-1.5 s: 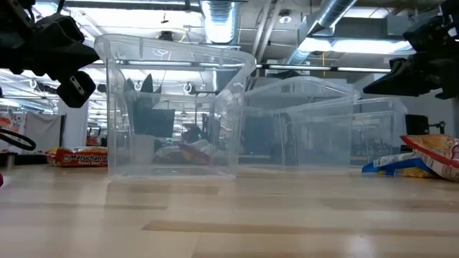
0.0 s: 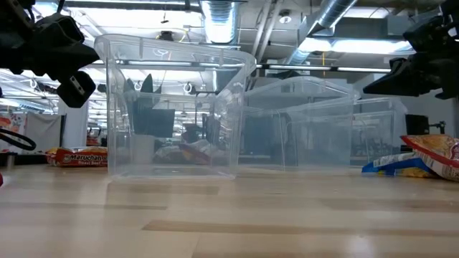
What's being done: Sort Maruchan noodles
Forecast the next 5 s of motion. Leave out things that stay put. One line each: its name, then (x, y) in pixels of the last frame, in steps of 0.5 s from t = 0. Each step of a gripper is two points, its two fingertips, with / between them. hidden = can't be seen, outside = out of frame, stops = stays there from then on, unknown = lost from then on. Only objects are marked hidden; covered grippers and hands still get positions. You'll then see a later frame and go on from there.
robot's left gripper: (97, 58)/(97, 58) (97, 58)/(97, 58) (97, 58)/(97, 58) (97, 58)/(97, 58) (97, 58)/(97, 58) (97, 58)/(97, 58) (119, 62)/(119, 62) outside (128, 41)/(132, 34) (83, 97)/(92, 97) (79, 138)/(89, 137)

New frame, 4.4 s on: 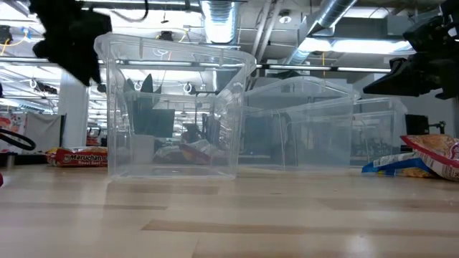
red Maruchan ramen packet: (82, 157) (82, 157) (85, 157) (93, 157) (80, 156) (80, 156) (80, 156) (81, 154) (82, 152) (83, 150) (122, 92)
robot's left gripper: (90, 88)/(99, 86) (79, 132)/(89, 130) (80, 152)/(89, 152) (79, 155)/(79, 155) (84, 113)/(84, 113) (70, 124)/(71, 123) (72, 128)/(75, 129) (62, 147)/(64, 155) (55, 153)/(55, 158) (72, 141)/(72, 141) (82, 94)/(82, 94)

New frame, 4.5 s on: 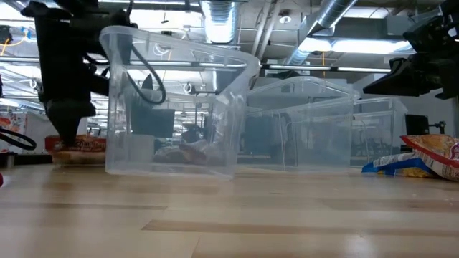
red Maruchan ramen packet: (83, 150) (122, 92) (161, 39) (179, 55) (173, 113) (168, 158) stops
robot's left gripper: (72, 141)/(72, 141) (82, 94)/(82, 94) (156, 26)/(156, 26) (163, 49)/(163, 49) (168, 63)/(169, 61) (154, 26)/(157, 23) outside outside outside outside outside
robot's right gripper: (365, 92)/(364, 91) (365, 91)/(364, 91) (365, 91)/(364, 91) (365, 92)/(364, 91) (365, 91)/(364, 91) (365, 91)/(364, 91) (365, 91)/(364, 91) (364, 91)/(363, 90) (364, 91)/(363, 90) (370, 34)/(368, 36) outside

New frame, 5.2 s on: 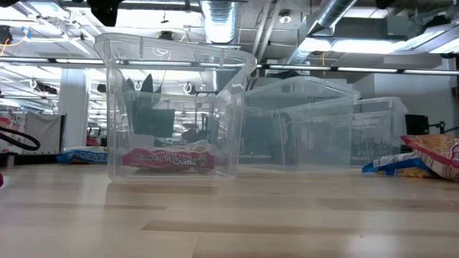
red Maruchan ramen packet: (440, 156) (440, 156) (440, 156) (440, 156) (440, 156) (441, 157) (442, 159) (352, 112) (261, 65) (185, 52) (170, 149)
robot's left gripper: outside outside outside outside outside outside outside outside outside outside (143, 0)/outside
robot's right gripper: outside (424, 48)/(421, 51) outside/(451, 111) (435, 132)/(423, 131) (425, 139)/(416, 136) (437, 149)/(421, 143) (443, 153)/(441, 152) (405, 40)/(405, 40) outside (194, 3)/(195, 4) outside

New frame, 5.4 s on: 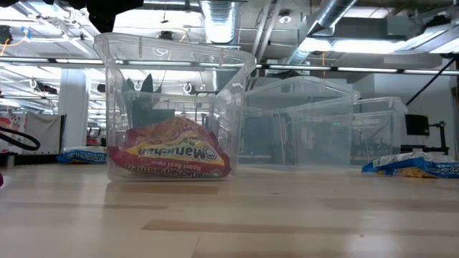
red Maruchan ramen packet: hidden hidden hidden hidden hidden (432, 65) (345, 24) (281, 72) (306, 142) stops
robot's right gripper: outside outside/(429, 7) outside outside outside outside outside outside outside (420, 19)/(420, 22) (398, 77)/(404, 98)

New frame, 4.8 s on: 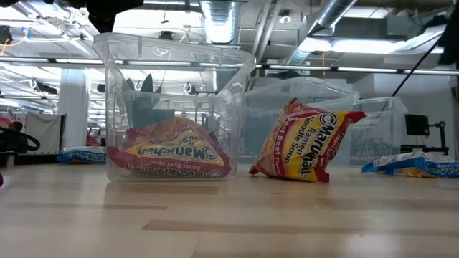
red Maruchan ramen packet: (306, 142) (306, 142) (304, 142) (301, 140) (304, 122) (252, 97) (200, 72) (196, 100) (162, 117) stops
robot's left gripper: outside outside outside outside outside outside outside (144, 4)/outside (144, 9)/outside (142, 16)/(138, 5) (155, 17)/(152, 8)
robot's right gripper: (439, 48)/(439, 67) (353, 89)/(364, 109) (333, 98)/(345, 118) (315, 119)/(326, 136) (336, 56)/(336, 57) outside (198, 25)/(198, 25) (196, 19)/(202, 30) (235, 18)/(239, 33) (308, 22)/(311, 31) (335, 14)/(338, 26)

